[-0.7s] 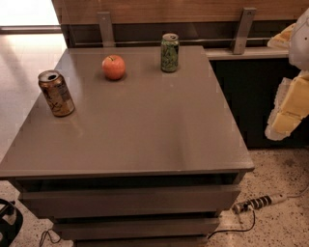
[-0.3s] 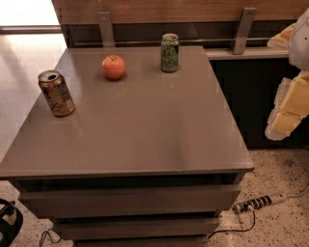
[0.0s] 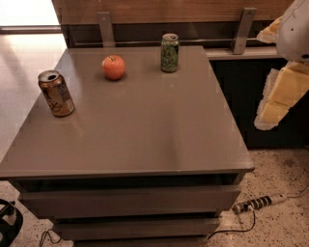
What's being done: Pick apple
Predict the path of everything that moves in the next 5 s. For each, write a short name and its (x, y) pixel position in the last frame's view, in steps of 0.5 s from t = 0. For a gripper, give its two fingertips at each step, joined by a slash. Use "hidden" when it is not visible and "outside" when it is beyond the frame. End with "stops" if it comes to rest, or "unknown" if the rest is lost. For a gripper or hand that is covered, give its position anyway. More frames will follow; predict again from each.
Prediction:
robot gripper: (262, 124)/(258, 37) (226, 110)/(230, 32) (194, 100)/(206, 32) (163, 93)/(184, 34) (148, 88)/(172, 33) (139, 84)/(165, 32) (131, 82)/(157, 35) (124, 85)/(152, 44) (117, 83)/(146, 46) (110, 79)/(139, 45) (104, 77)/(132, 43)

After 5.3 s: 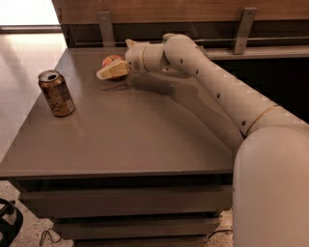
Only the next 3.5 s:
red apple: (114, 68) (114, 67) (113, 67) (112, 67) (110, 67) (109, 62) (113, 51) (116, 43)
robot gripper: (99, 75)/(127, 41) (98, 77)/(121, 48) (99, 75)/(109, 57) (100, 75)/(107, 58) (98, 74)/(104, 58) (98, 70)/(103, 54) (102, 59)/(107, 43) (104, 53)/(110, 36)

